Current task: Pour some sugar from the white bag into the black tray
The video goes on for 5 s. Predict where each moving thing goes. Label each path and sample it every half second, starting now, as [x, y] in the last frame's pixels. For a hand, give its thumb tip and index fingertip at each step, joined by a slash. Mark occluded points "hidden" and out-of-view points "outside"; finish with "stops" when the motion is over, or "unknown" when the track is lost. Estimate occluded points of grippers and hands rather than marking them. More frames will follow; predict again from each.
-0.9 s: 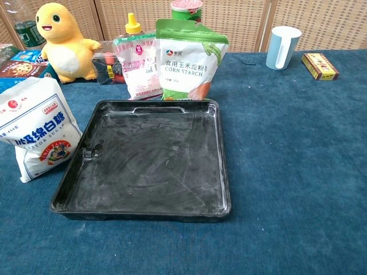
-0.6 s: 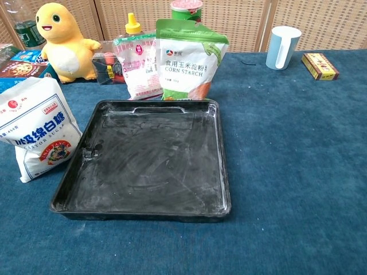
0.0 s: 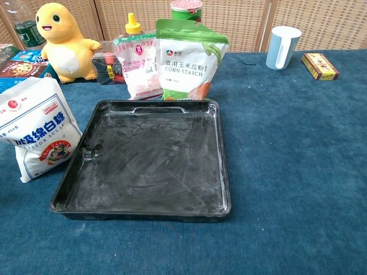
white sugar bag: [36, 127] [36, 127] [41, 127] [38, 124] [31, 116] [28, 90] [52, 88] [68, 96] [80, 97] [86, 106] [85, 96]
left robot hand: outside [28, 179]/[11, 120] [54, 173]/[43, 116] [51, 164]/[45, 120] [42, 154]/[39, 115] [25, 125]/[38, 85] [26, 107]/[65, 68] [42, 93]/[84, 72] [63, 89]/[99, 75] [73, 95]/[107, 85] [63, 87]/[101, 72]

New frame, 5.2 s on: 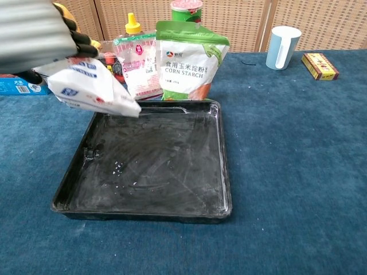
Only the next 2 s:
white sugar bag: [83, 85] [47, 84] [40, 90] [56, 107] [58, 125]
left robot hand: [56, 79]/[96, 58] [34, 113]/[50, 73] [45, 121]/[42, 84] [59, 137]/[56, 92] [56, 154]/[53, 88]

